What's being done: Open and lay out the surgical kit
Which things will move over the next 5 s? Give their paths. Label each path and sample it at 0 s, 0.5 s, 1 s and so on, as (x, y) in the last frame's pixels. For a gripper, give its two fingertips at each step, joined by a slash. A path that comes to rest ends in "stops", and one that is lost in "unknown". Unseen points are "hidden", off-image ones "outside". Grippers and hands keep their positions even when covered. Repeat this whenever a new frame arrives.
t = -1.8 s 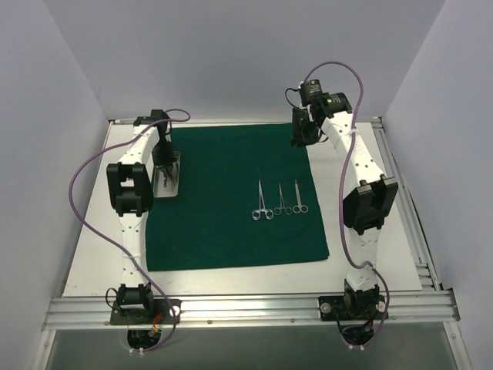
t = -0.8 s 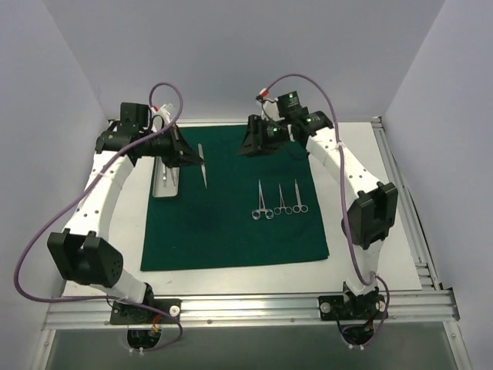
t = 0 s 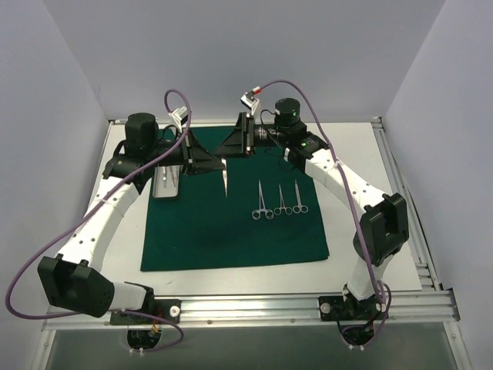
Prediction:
slim steel tweezers: (225, 176) (226, 174) (227, 168) (227, 161) (224, 173) (224, 202) (227, 219) (229, 225) (223, 211) (227, 205) (240, 200)
robot's left gripper: (225, 165)/(225, 165) (221, 168)/(228, 158) (229, 182)/(237, 175) (230, 175)/(230, 175) (222, 189)/(222, 189) (217, 220)/(217, 220) (221, 235)/(221, 235) (222, 241)/(222, 240) (185, 204)/(201, 186) (133, 188)/(162, 176) (135, 186)/(162, 173)
robot's right gripper: (214, 154)/(215, 155) (216, 156)/(216, 156) (219, 148)/(219, 148) (225, 140)/(225, 140) (240, 158)/(251, 155) (235, 192)/(239, 177) (232, 215)/(232, 198) (235, 228)/(235, 227) (231, 216)/(231, 215) (230, 211)/(230, 211) (238, 205)/(238, 205)

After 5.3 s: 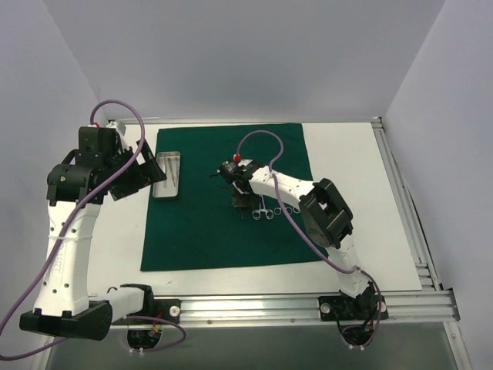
wide steel tweezers: (165, 172) (165, 172) (165, 172) (165, 172) (165, 172) (165, 172) (165, 171) (165, 170) (172, 168) (187, 172) (192, 177)
robot's left gripper: (138, 188)/(166, 176) (144, 192)/(171, 179) (147, 193)/(174, 180) (153, 187)/(171, 180) (156, 172)/(168, 170) (160, 171)/(172, 170) (159, 173)/(169, 172) (164, 170)/(164, 170) (168, 156)/(168, 156) (187, 169)/(187, 168) (192, 173)/(192, 173)
robot's right gripper: (243, 209)/(243, 209) (245, 210)/(247, 210) (244, 208)/(250, 207) (252, 153)/(258, 153) (289, 158)/(294, 158) (300, 157)/(306, 157) (303, 160)/(309, 161) (303, 162)/(310, 163) (263, 159)/(273, 159) (205, 172)/(212, 171) (190, 193)/(194, 192)

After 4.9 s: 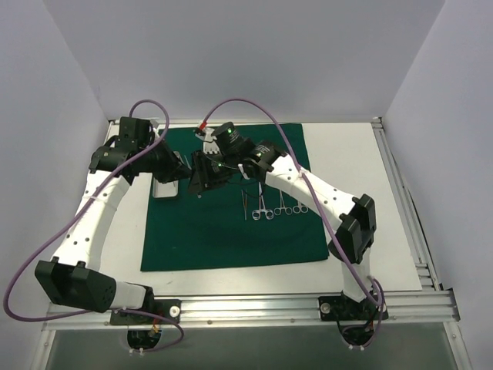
wide steel tweezers: (191, 177) (197, 178) (218, 187) (234, 198) (236, 203) stops
robot's left gripper: (191, 173)/(192, 173) (182, 185)/(200, 169) (148, 193)/(170, 174) (148, 196)/(170, 179) (151, 197)/(173, 179) (152, 197)/(174, 179) (153, 197)/(175, 180) (151, 197)/(175, 181) (156, 175)/(174, 168) (163, 168)/(173, 165) (163, 169)/(175, 166)
robot's right gripper: (188, 192)/(194, 191) (197, 192)/(198, 192) (220, 204)/(221, 204) (236, 209)/(236, 209) (238, 214)/(239, 214) (238, 217)/(240, 217) (236, 218)/(240, 217) (234, 191)/(243, 191) (280, 132)/(288, 134) (311, 143)/(319, 146) (311, 147)/(319, 149)

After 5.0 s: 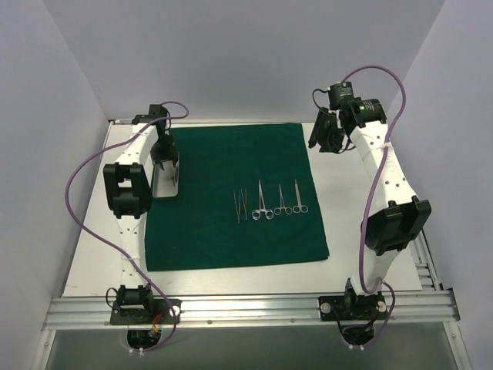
straight steel tweezers: (173, 171) (173, 171) (173, 171) (174, 171) (170, 169) (168, 166) (179, 179) (185, 180) (189, 186) (210, 197) (230, 207)
robot's left gripper: (164, 169)/(175, 166) (167, 176)/(177, 173) (166, 177)/(178, 174) (171, 178)/(176, 177) (173, 176)/(173, 176) (164, 155)/(164, 155) (176, 169)/(176, 169) (182, 170)/(182, 170) (168, 180)/(188, 163) (151, 186)/(174, 171) (152, 189)/(175, 174)
robot's right gripper: (311, 147)/(319, 149) (311, 150)/(318, 152) (313, 150)/(320, 153) (311, 153)/(318, 156) (310, 153)/(317, 156) (279, 149)/(289, 152) (203, 175)/(211, 175) (181, 192)/(188, 190) (188, 197)/(188, 197) (222, 208)/(222, 208) (231, 215)/(231, 215)

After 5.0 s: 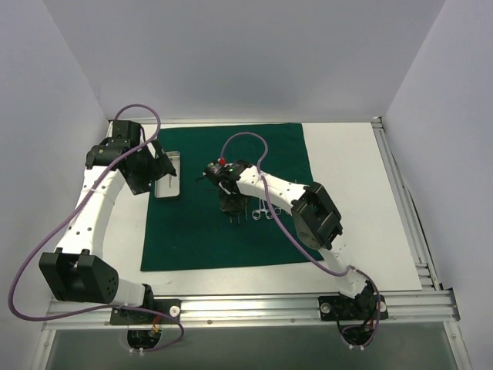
robot's left gripper: (152, 189)/(175, 174) (153, 189)/(176, 175) (154, 190)/(177, 177) (155, 179)/(176, 174) (160, 175)/(170, 173) (161, 180)/(171, 178) (165, 186)/(173, 185) (167, 185)/(171, 185) (169, 184)/(169, 184) (171, 177)/(171, 177) (167, 175)/(167, 175)
robot's right gripper: (231, 215)/(231, 215) (230, 217)/(232, 217) (223, 208)/(231, 208) (250, 152)/(259, 152) (293, 149)/(302, 151) (289, 152)/(299, 153) (291, 154)/(300, 156) (295, 155)/(304, 157) (295, 155)/(304, 157) (289, 153)/(298, 155) (276, 155)/(285, 157)

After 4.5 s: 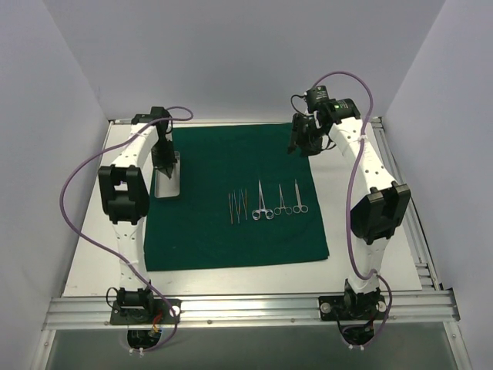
robot's left gripper: (171, 177)/(171, 177) (167, 175)/(167, 175) (167, 183)/(175, 182) (169, 187)/(176, 186) (170, 191)/(176, 190) (174, 191)/(174, 191) (173, 191)/(173, 191) (169, 182)/(169, 182) (167, 187)/(167, 187) (166, 190)/(166, 190) (165, 192)/(165, 192)
robot's right gripper: (289, 153)/(298, 155) (275, 155)/(284, 157) (272, 151)/(281, 153) (273, 151)/(282, 153) (273, 152)/(283, 154) (274, 153)/(284, 155) (261, 150)/(269, 152) (225, 162)/(231, 165) (201, 154)/(206, 159) (172, 180)/(176, 184) (166, 181)/(170, 185)

